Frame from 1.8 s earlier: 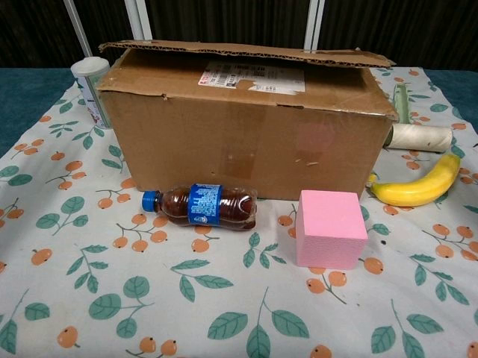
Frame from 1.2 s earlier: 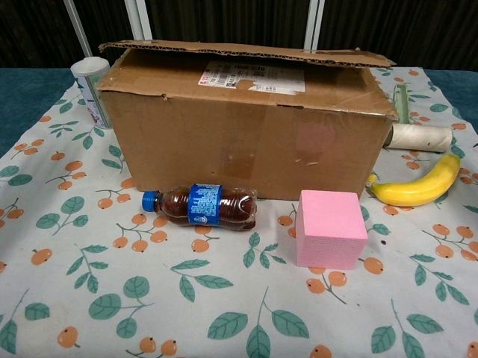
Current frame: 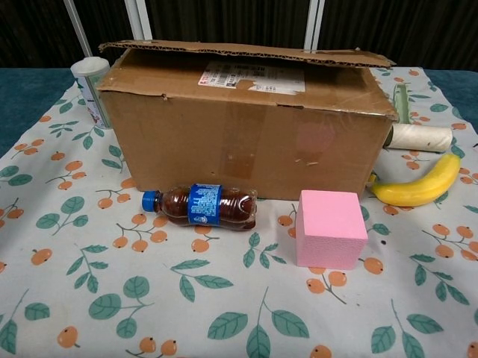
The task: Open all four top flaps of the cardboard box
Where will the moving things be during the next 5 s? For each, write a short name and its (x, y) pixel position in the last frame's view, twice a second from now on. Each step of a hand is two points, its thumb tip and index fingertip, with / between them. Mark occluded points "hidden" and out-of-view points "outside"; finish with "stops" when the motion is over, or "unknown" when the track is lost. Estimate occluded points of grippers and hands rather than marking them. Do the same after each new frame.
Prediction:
brown cardboard box: (246, 121) (246, 121) (246, 120) (246, 111) (246, 103) (246, 104) (246, 117) (246, 121) stops
right robot hand: outside outside (373, 47)/(355, 72) (356, 25)/(348, 42) outside outside outside outside outside outside outside

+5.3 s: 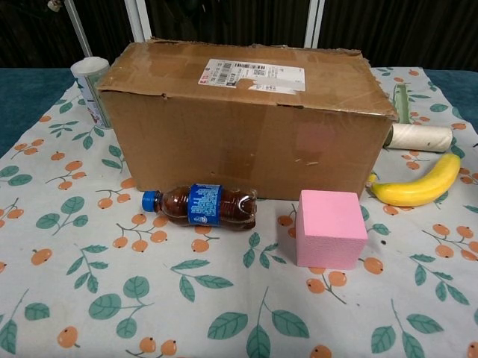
brown cardboard box: (246, 121) (246, 119) (246, 109) (248, 100) (246, 114) (239, 145) stops
left robot hand: (226, 18)/(191, 22) (231, 37)/(200, 45) (229, 27)/(199, 34) outside outside (224, 47)/(165, 53) (99, 23)/(58, 10) outside outside outside outside
right robot hand: outside outside outside outside outside outside outside outside outside (247, 25)/(274, 33) (243, 66)/(258, 51)

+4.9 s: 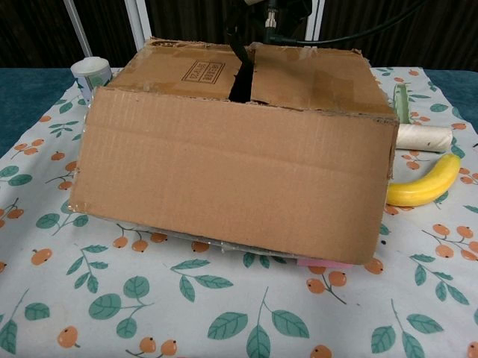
brown cardboard box: (239, 145) (239, 145) (239, 145) (239, 144) (239, 141) (239, 136) (243, 132) (253, 131) (256, 131) (258, 131) (262, 132)
pink foam cube: (330, 229) (330, 229) (330, 229) (330, 229) (330, 228) (332, 224) (335, 220) (339, 222) stops
right robot hand: (247, 63)/(261, 47) (224, 77)/(248, 67) (240, 82)/(254, 78) (252, 55)/(270, 58) (261, 25)/(284, 26) outside outside outside outside outside outside

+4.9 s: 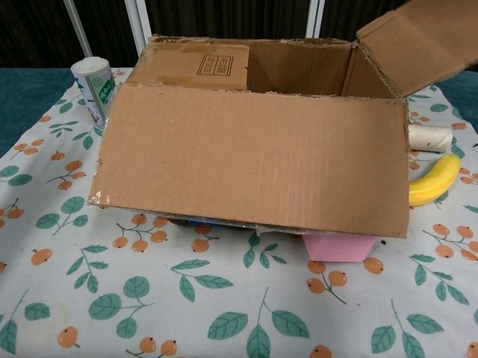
brown cardboard box: (263, 131) (258, 136) (258, 136) (258, 136) (258, 136) (258, 136) (258, 136) (251, 138) (249, 135) stops
left robot hand: outside outside outside outside outside outside (296, 87)/(263, 87) (278, 88)/(246, 79) (268, 62)/(234, 48) (248, 17)/(211, 8) outside

